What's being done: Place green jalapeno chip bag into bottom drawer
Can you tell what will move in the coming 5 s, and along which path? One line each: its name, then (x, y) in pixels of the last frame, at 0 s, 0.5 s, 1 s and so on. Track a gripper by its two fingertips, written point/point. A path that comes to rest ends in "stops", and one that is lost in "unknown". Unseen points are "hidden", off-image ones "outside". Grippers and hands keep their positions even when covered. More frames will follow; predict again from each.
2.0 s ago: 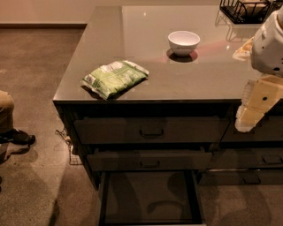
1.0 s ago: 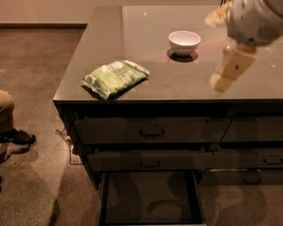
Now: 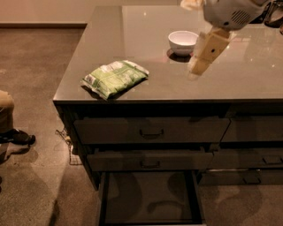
green jalapeno chip bag: (115, 79) (115, 79) (115, 79) (115, 79) (115, 79) (115, 79) (115, 79) (114, 80) (114, 82) (116, 82) (123, 82)
robot gripper: (181, 4)/(192, 79) (159, 18)/(172, 84) (137, 32)/(151, 90) (118, 44)/(135, 96) (108, 51)/(128, 100) (102, 56)/(122, 104) (98, 59)/(118, 106) (99, 68)/(114, 104) (100, 77)/(110, 101) (105, 78)/(112, 91) (113, 72)/(117, 80)

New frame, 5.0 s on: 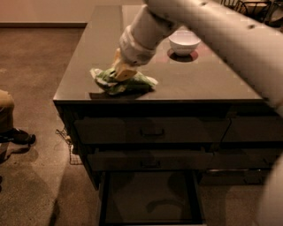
green jalapeno chip bag: (123, 82) (132, 85) (129, 97) (124, 115) (123, 128) (127, 138) (133, 157) (135, 165) (135, 168) (137, 175) (136, 184)
robot gripper: (113, 72)/(117, 80) (121, 73)/(125, 81) (116, 86)/(121, 93) (110, 103)/(114, 111) (109, 115)/(113, 122) (114, 125)/(118, 132) (123, 144)/(126, 150) (125, 152)/(128, 158) (127, 155)/(130, 161) (131, 163)/(134, 169) (131, 172)/(134, 178)

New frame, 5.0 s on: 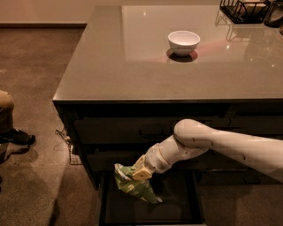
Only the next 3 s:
green jalapeno chip bag: (136, 184) (138, 185) (144, 191) (146, 193) (147, 197) (138, 206) (130, 216)
robot gripper: (131, 172)/(134, 178) (133, 174)/(136, 180) (141, 180)/(143, 185) (143, 182)/(145, 188) (145, 185)/(147, 191) (150, 181)/(145, 199) (156, 177)/(143, 207)

